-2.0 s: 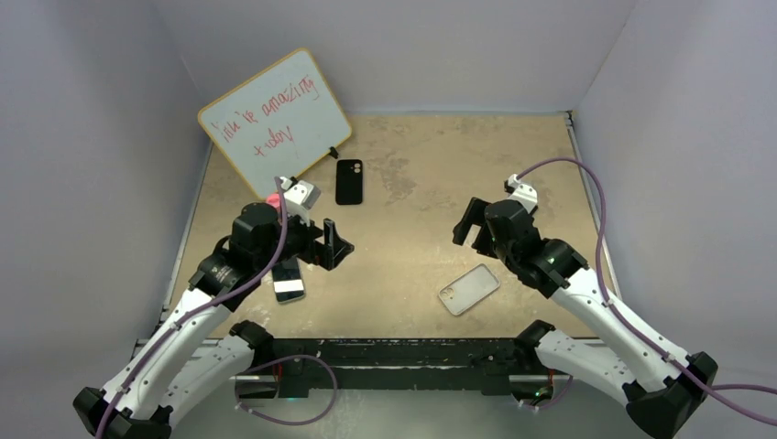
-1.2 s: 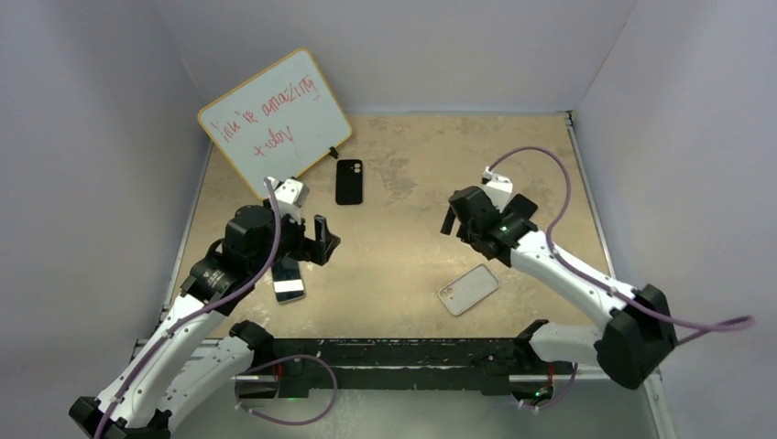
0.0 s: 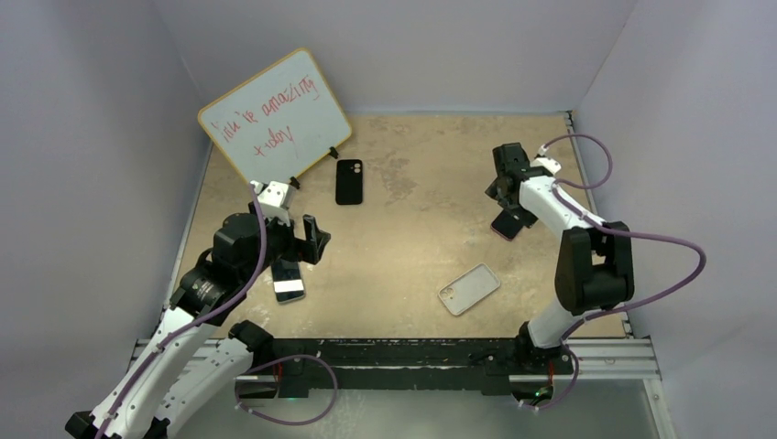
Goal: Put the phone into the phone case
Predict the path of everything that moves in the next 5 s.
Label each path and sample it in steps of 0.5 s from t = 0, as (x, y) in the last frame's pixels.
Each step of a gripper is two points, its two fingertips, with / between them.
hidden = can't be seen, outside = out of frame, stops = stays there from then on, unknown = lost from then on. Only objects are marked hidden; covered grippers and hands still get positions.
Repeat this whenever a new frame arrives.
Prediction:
purple-edged black phone: (514, 217) (514, 217) (512, 216) (508, 228) (499, 241) (501, 239) (498, 248) stops
robot's left gripper: (294, 224)/(329, 234) (294, 224)/(329, 234) (299, 225)/(332, 236) (351, 242)/(371, 250) (413, 269)/(430, 280) (437, 273)/(447, 281) (443, 279)/(451, 287) (443, 280)/(451, 287) (444, 281)/(450, 286) (444, 282)/(449, 286) (439, 280)/(441, 281)
robot's right gripper: (501, 199)/(528, 220) (500, 212)/(524, 232) (501, 214)/(519, 230) (495, 234)/(515, 249) (484, 239)/(506, 253) (487, 234)/(508, 248) (489, 240)/(502, 249) (484, 239)/(514, 256) (483, 239)/(513, 253) (486, 240)/(513, 252) (483, 236)/(506, 246)

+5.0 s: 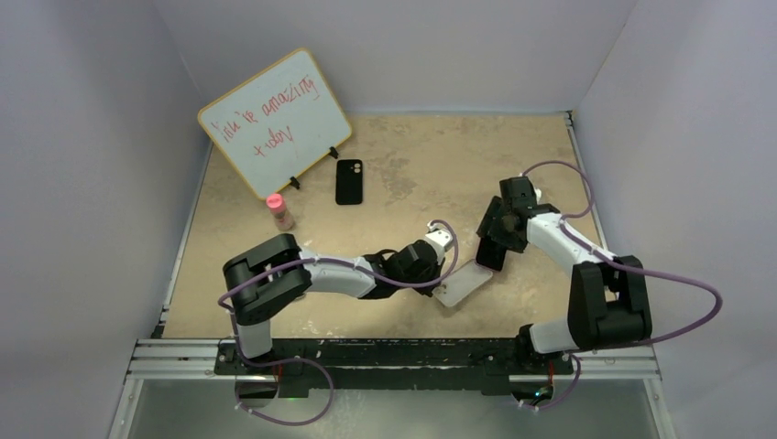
purple-edged black phone: (494, 245) (466, 243) (440, 245) (411, 263) (411, 272) stops
pale translucent phone case: (463, 283) (419, 271) (415, 278) stops
robot's left gripper: (438, 279)/(440, 280) (396, 275)/(398, 276) (390, 266)/(408, 268) (352, 248)/(373, 248) (353, 261)/(373, 261) (356, 267)/(375, 267) (360, 267)/(377, 267) (384, 264)/(395, 266) (394, 271)/(401, 272) (409, 274)/(411, 274) (410, 269)/(417, 272)
robot's right gripper: (482, 235)/(506, 245) (456, 231)/(479, 241) (428, 234)/(450, 245) (396, 254)/(419, 263) (399, 262)/(422, 271) (400, 261)/(425, 271) (405, 258)/(427, 267) (421, 268)/(437, 273) stops

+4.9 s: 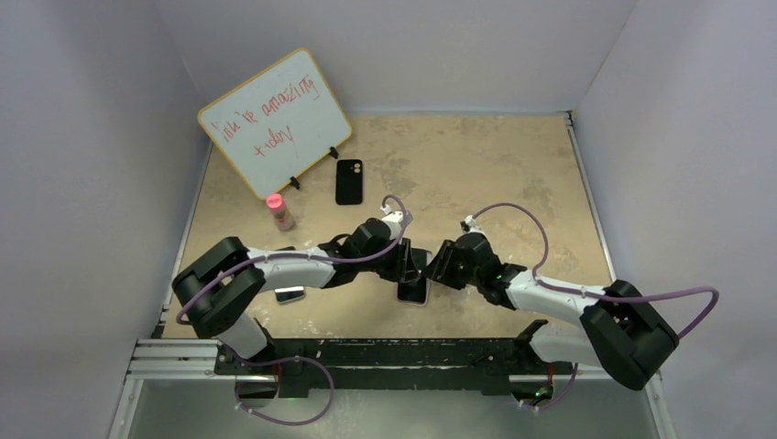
purple-edged black phone: (413, 275) (413, 275) (414, 274) (415, 274) (414, 275) (414, 275) (412, 276) (408, 274) (410, 275) (406, 261) (407, 256)
pale translucent phone case: (414, 278) (414, 278) (415, 277) (415, 276) (414, 276) (414, 276) (412, 278) (409, 275) (410, 276) (406, 261) (407, 256)
robot's left gripper: (413, 272)/(419, 274) (399, 258)/(407, 260) (403, 258)/(408, 259) (406, 258)/(410, 259) (402, 262)/(408, 263) (402, 269)/(404, 270) (400, 272)/(402, 272) (400, 277)/(402, 277) (396, 278)/(399, 278) (367, 235)/(393, 241) (374, 228)/(387, 244)
robot's right gripper: (423, 271)/(433, 275) (430, 268)/(439, 272) (425, 264)/(431, 267) (424, 265)/(430, 266) (421, 266)/(432, 269) (414, 268)/(427, 274) (415, 268)/(426, 274) (410, 263)/(418, 267) (414, 273)/(416, 274) (410, 255)/(410, 255) (415, 252)/(414, 252)

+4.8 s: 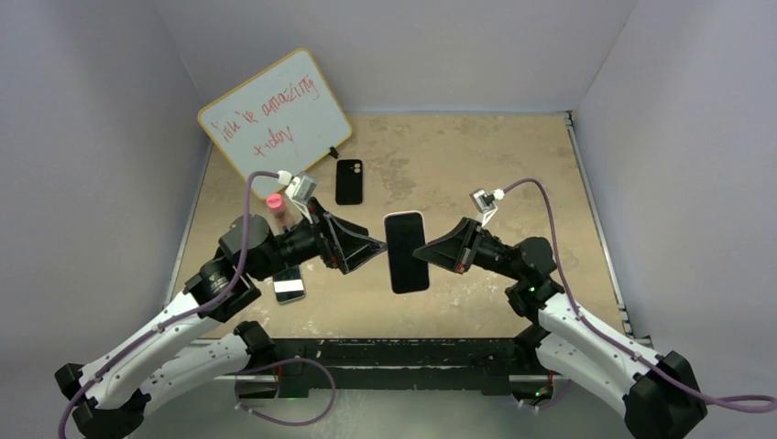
purple-edged black phone: (407, 252) (408, 263) (409, 265) (405, 246) (403, 235) (402, 240) (401, 250) (401, 258) (401, 255) (403, 243) (405, 228)
pale translucent phone case: (407, 252) (408, 263) (409, 265) (405, 246) (403, 235) (402, 240) (401, 250) (401, 258) (401, 255) (403, 243) (405, 228)
robot's left gripper: (369, 229)/(386, 243) (390, 237)/(397, 248) (396, 242)/(397, 243) (391, 250)/(399, 256) (399, 263)/(400, 264) (387, 258)/(395, 260) (385, 245)/(396, 246) (385, 236)/(390, 236) (386, 234)/(389, 234) (370, 238)/(385, 238) (387, 258)/(398, 259)
robot's right gripper: (413, 250)/(413, 250) (418, 262)/(417, 262) (415, 263)/(415, 263) (411, 246)/(411, 246) (411, 230)/(410, 230) (408, 236)/(408, 236) (406, 248)/(406, 248) (407, 256)/(407, 256) (408, 253)/(408, 253) (407, 248)/(407, 248) (412, 225)/(412, 225)

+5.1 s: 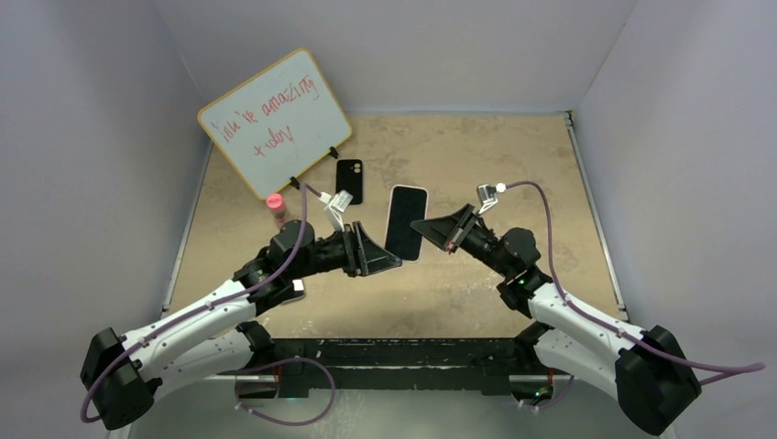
purple-edged black phone: (406, 223) (406, 222) (409, 224) (411, 226) (423, 230) (434, 235) stops
pale translucent phone case: (406, 223) (406, 222) (409, 224) (411, 226) (423, 231) (435, 236) stops
robot's left gripper: (392, 260)/(400, 260) (392, 256)/(395, 256) (387, 259)/(392, 259) (348, 246)/(378, 251) (335, 256)/(369, 263) (329, 259)/(365, 263) (310, 259)/(347, 255) (321, 242)/(355, 242) (335, 191)/(358, 190) (333, 194)/(344, 194) (338, 194)/(340, 193)
robot's right gripper: (412, 222)/(412, 223) (412, 221)/(412, 222) (413, 228)/(413, 228) (411, 226)/(412, 227) (431, 228)/(432, 229) (433, 228)/(445, 234) (436, 218)/(459, 230) (428, 218)/(452, 228) (416, 227)/(440, 234) stops

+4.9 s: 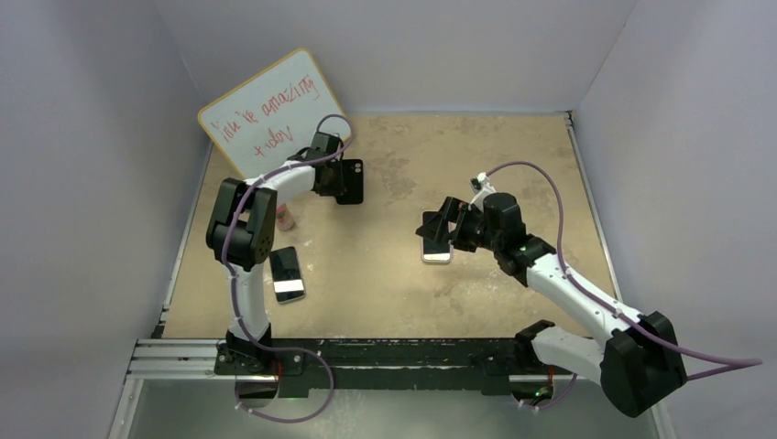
black phone case: (350, 182) (364, 207) (364, 239) (365, 243) stops
green-edged black phone: (287, 274) (287, 274) (287, 274) (287, 274) (287, 274) (287, 274) (287, 274) (296, 271) (318, 272) (344, 286) (357, 297)
robot's left gripper: (337, 194)/(340, 193) (346, 214)/(347, 214) (349, 252)/(350, 252) (337, 256)/(368, 251) (303, 260)/(337, 250) (278, 271)/(312, 256) (270, 280)/(303, 264) (282, 276)/(309, 265) (308, 275)/(334, 269) (333, 286)/(358, 287) (350, 294)/(373, 301)
robot's right gripper: (419, 230)/(443, 236) (422, 238)/(446, 244) (423, 241)/(446, 247) (424, 242)/(448, 249) (426, 243)/(450, 250) (427, 246)/(450, 253) (426, 248)/(450, 255) (425, 248)/(449, 255) (425, 244)/(449, 251) (416, 232)/(431, 235) (373, 264)/(390, 264)

